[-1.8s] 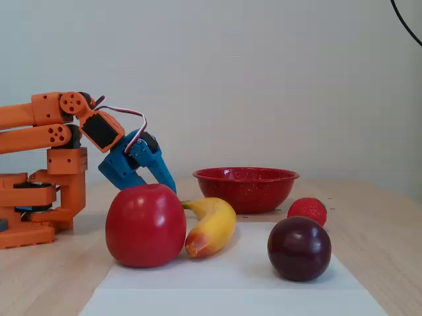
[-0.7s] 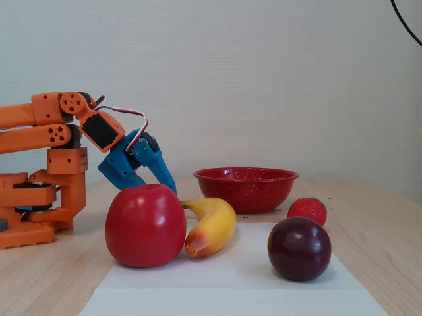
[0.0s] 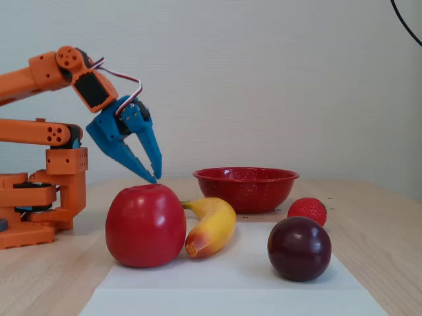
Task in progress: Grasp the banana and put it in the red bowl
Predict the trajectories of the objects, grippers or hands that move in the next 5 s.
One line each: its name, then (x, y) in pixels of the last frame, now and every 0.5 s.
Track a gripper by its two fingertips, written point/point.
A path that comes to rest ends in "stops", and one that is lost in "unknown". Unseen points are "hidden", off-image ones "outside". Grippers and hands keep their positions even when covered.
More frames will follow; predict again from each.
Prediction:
yellow banana: (212, 225) (212, 225) (212, 225) (212, 225) (212, 225) (212, 225) (213, 225) (214, 224) (221, 225) (204, 192) (212, 164)
red apple: (146, 226) (146, 226) (146, 226) (146, 226) (146, 226) (146, 226) (146, 226) (146, 226) (146, 226) (133, 226) (133, 226)
blue robot gripper: (156, 183)/(159, 178) (165, 172)/(177, 167) (173, 166)/(201, 160) (177, 186)/(238, 169) (182, 206)/(266, 178) (191, 219)/(277, 190) (197, 226)/(280, 204) (202, 232)/(282, 218) (210, 232)/(249, 234) (194, 199)/(231, 207) (206, 174)/(239, 174)

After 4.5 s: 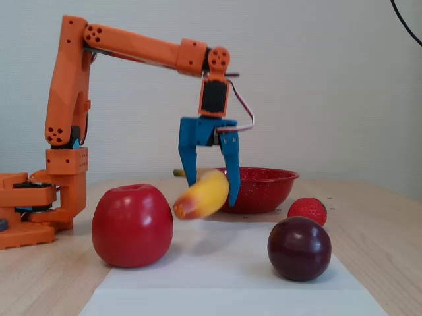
yellow banana: (204, 192) (212, 164) (220, 136) (228, 108) (237, 137) (238, 161) (251, 169) (257, 170) stops
blue robot gripper: (194, 199)/(231, 207) (206, 174)/(239, 174) (216, 148)/(246, 141) (228, 122)/(254, 108) (236, 150)/(259, 133) (233, 171)/(256, 152) (224, 161)/(251, 141) (221, 127)/(225, 123) (212, 139)/(215, 134) (203, 151)/(206, 146) (194, 165)/(197, 159)

